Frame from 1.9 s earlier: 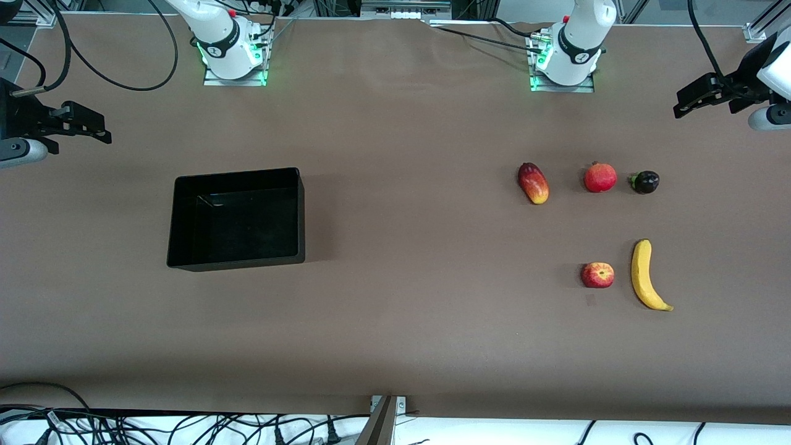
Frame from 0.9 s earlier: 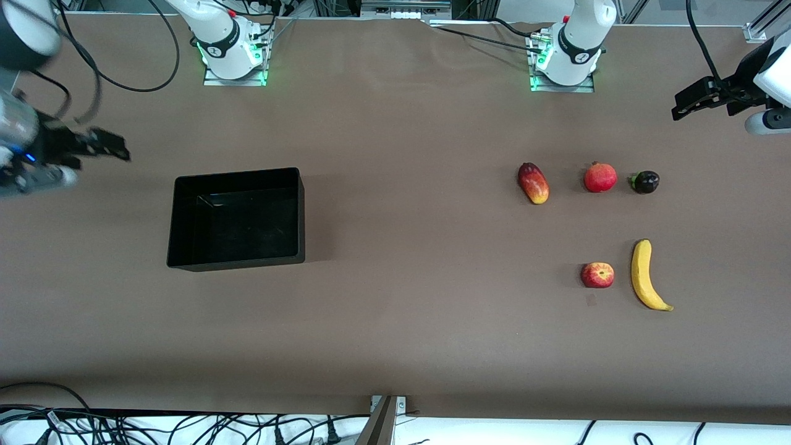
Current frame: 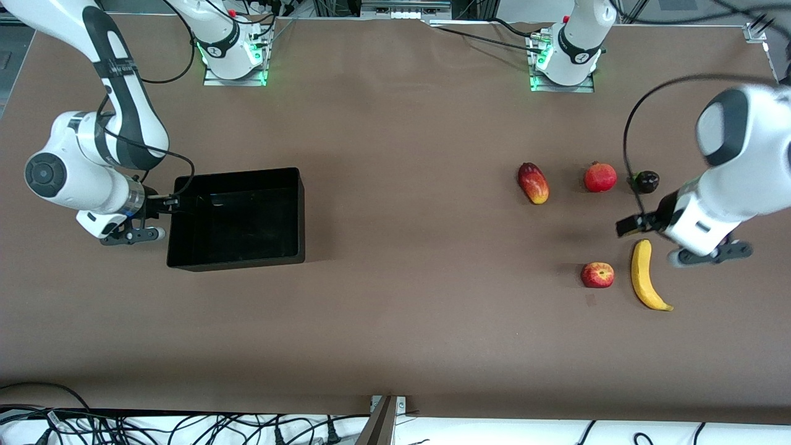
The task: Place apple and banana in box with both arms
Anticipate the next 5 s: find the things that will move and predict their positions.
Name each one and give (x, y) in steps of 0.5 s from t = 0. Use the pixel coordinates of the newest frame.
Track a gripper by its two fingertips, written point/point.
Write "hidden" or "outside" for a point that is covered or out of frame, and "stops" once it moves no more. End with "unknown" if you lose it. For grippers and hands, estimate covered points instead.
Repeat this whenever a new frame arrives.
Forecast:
black box: (236, 219) (236, 219) (240, 222) (286, 222) (376, 211) (426, 214) (451, 213) stops
red-yellow apple: (598, 274) (598, 274) (598, 274) (598, 274) (598, 274) (597, 273) (566, 258) (530, 231) hidden hidden hidden
robot's left gripper: (618, 235)/(658, 229) (595, 276)/(629, 270) (582, 289)/(614, 284) (581, 292)/(612, 286) (578, 285)/(608, 279) (582, 280)/(604, 276) (559, 273)/(579, 265) (514, 234)/(536, 223) (471, 215)/(493, 204) (429, 201)/(450, 194) (415, 200)/(436, 195)
robot's right gripper: (158, 213)/(190, 209) (181, 215)/(194, 214) (182, 219)/(183, 219) (216, 221)/(217, 221) (316, 202)/(317, 202) (369, 207)/(370, 207) (390, 204)/(391, 204) (383, 211)/(395, 210) (325, 219)/(362, 220) (197, 209)/(239, 211) (114, 163)/(156, 162)

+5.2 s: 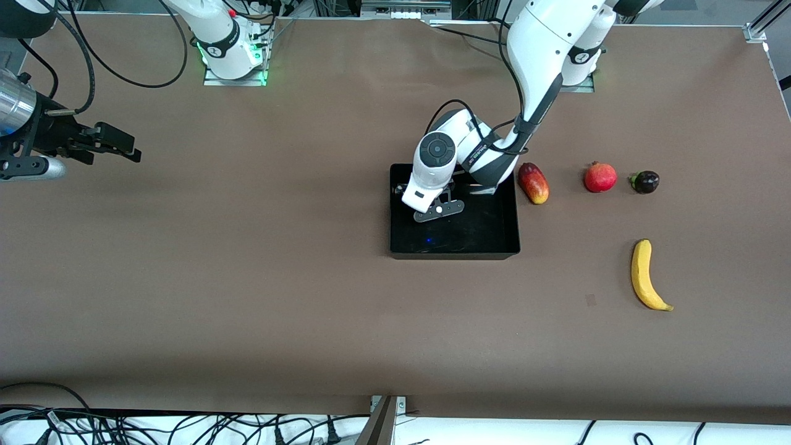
yellow banana: (646, 277) (646, 277) (646, 277) (646, 277) (647, 277) (647, 277) (636, 275) (600, 248) (539, 209) (490, 197) (474, 203)
robot's left gripper: (414, 201)/(435, 195) (418, 199)/(447, 188) (499, 223)/(533, 209) (632, 251)/(671, 248) (641, 272)/(677, 274) (631, 278)/(660, 280) (625, 281)/(638, 281) (590, 259)/(602, 258) (524, 219)/(537, 217) (468, 198)/(480, 198) (455, 206)/(467, 206)
robot's right gripper: (94, 158)/(137, 156) (84, 155)/(130, 153) (73, 155)/(121, 154) (72, 156)/(119, 155) stops

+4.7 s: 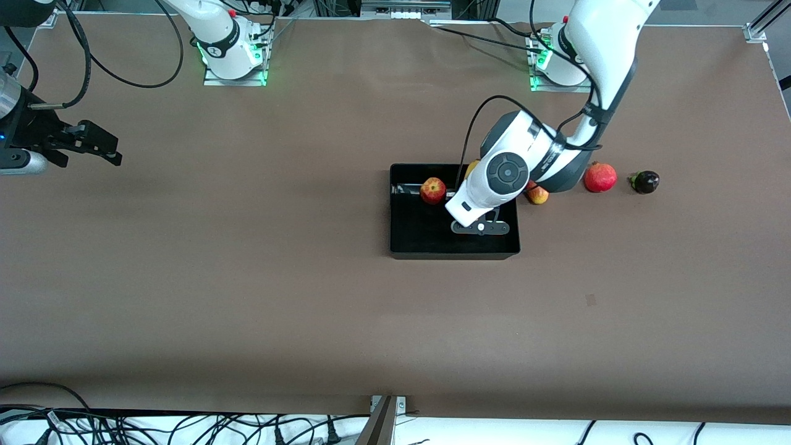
yellow banana: (476, 198) (473, 207) (470, 215) stops
robot's left gripper: (459, 201)/(471, 201) (453, 209)/(464, 209) (452, 216)/(463, 217) (451, 218)/(469, 218) (476, 204)/(510, 197) (564, 177)/(606, 165) (678, 139)/(726, 131) (692, 116)/(745, 109) (690, 98)/(743, 91) (683, 94)/(736, 92) (688, 91)/(741, 92)

